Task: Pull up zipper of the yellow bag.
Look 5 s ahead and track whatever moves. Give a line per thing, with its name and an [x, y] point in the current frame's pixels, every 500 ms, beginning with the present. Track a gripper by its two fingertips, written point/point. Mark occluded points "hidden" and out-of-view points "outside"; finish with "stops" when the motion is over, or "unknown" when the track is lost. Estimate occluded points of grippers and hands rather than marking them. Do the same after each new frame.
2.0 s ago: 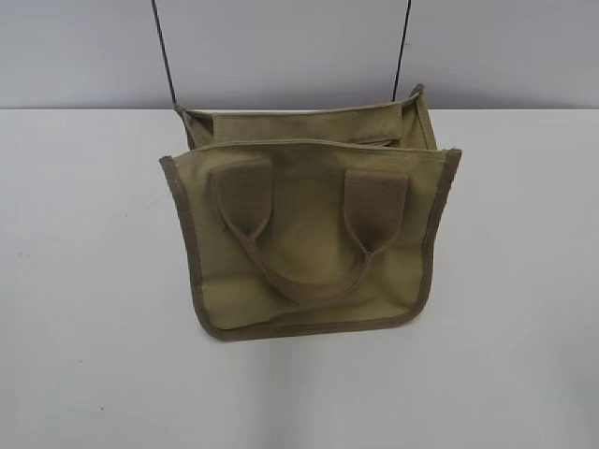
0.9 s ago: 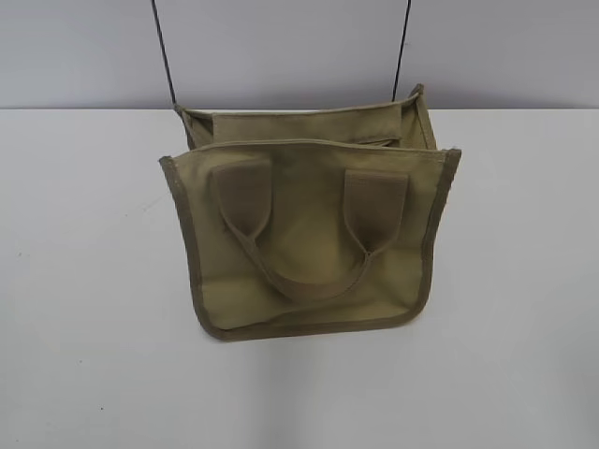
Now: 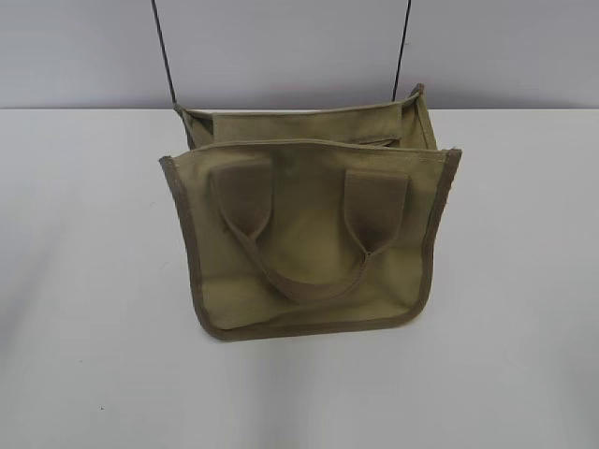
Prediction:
robot's left gripper: outside [71, 198]/[103, 211] [171, 265]/[187, 281] [194, 234]/[208, 247] [202, 234]/[203, 235] [164, 198]/[164, 198] [139, 161]/[139, 161] [126, 159]/[126, 159] [130, 133]/[130, 133] [129, 139]/[129, 139] [131, 140]/[131, 140]
robot's right gripper: outside outside outside outside outside outside outside outside outside [585, 152]/outside [243, 76]/[312, 74]

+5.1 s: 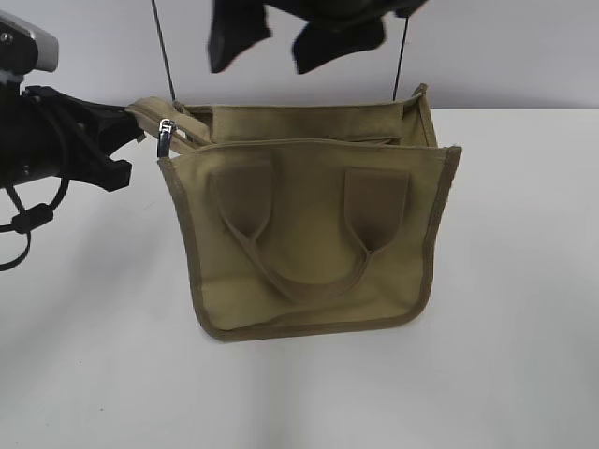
robot's left gripper: [131, 139]/[131, 139] [125, 134]/[125, 134] [125, 133]/[125, 133] [125, 132]/[125, 132] [125, 131]/[126, 131] [126, 132]/[126, 132] [131, 131]/[131, 131] [130, 136]/[130, 136] [126, 140]/[126, 140] [108, 136]/[108, 136] [99, 149]/[99, 149]
robot's right gripper: [206, 74]/[273, 75] [105, 126]/[162, 136] [117, 157]/[166, 166] [138, 146]/[181, 158] [154, 150]/[162, 153] [159, 156]/[167, 157] [157, 152]/[165, 152] [199, 123]/[206, 125] [207, 124]/[214, 125] [199, 136]/[206, 137] [197, 153]/[203, 154]

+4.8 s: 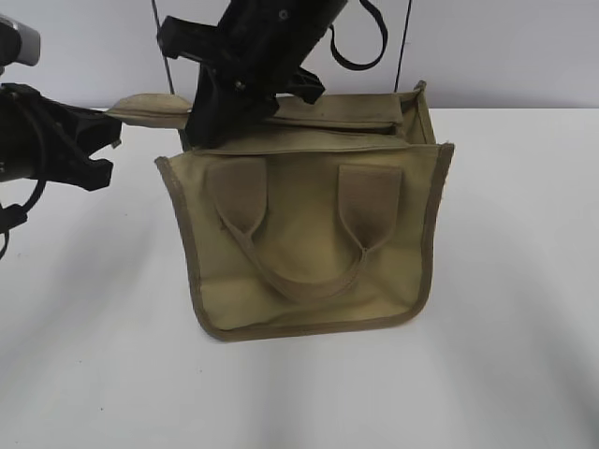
robot's left gripper: [103, 143]/[103, 143] [95, 156]/[95, 156] [96, 152]/[96, 152] [96, 151]/[96, 151] [94, 152]/[94, 152] [88, 158]/[88, 158] [84, 157]/[88, 158] [10, 247]/[59, 252] outside/[18, 352] outside outside
robot's right gripper: [197, 147]/[204, 148] [201, 147]/[207, 148] [209, 136]/[215, 137] [213, 166]/[219, 168] [272, 130]/[277, 132] [359, 129]/[364, 131] [371, 121]/[381, 125] [418, 71]/[471, 77] [571, 45]/outside outside outside

